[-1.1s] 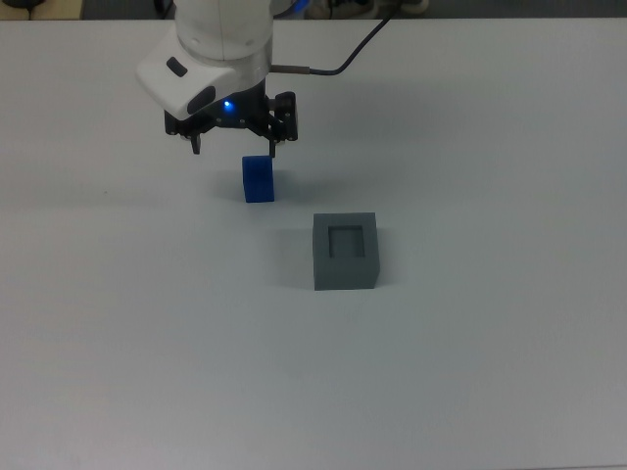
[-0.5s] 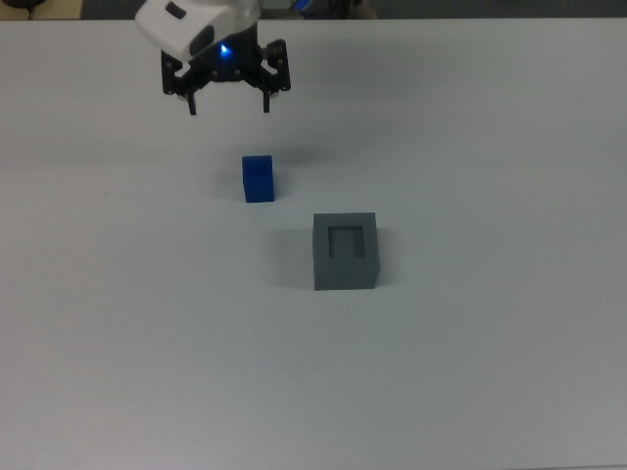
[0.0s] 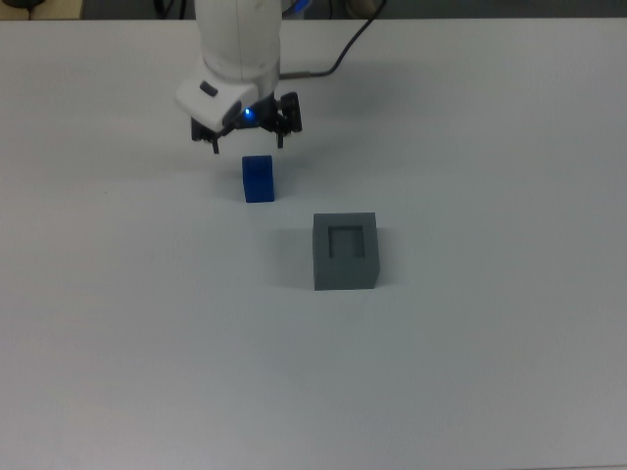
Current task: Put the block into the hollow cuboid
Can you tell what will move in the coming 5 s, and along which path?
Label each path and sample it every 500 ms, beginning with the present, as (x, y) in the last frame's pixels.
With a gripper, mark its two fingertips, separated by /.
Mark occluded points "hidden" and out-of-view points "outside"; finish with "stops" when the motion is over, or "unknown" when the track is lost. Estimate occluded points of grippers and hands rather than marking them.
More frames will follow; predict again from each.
blue block: (258, 179) (258, 179) (258, 179) (267, 194) (307, 220) (336, 230) (343, 230) stops
gripper: (220, 149)/(278, 143) (235, 170)/(281, 164) (242, 171)/(273, 167) (250, 177)/(285, 176) (290, 208)/(326, 209) (325, 216)/(360, 216) (328, 215)/(362, 215) (326, 212)/(364, 212) (290, 192)/(355, 189) (213, 157)/(281, 156) (205, 156)/(273, 156)

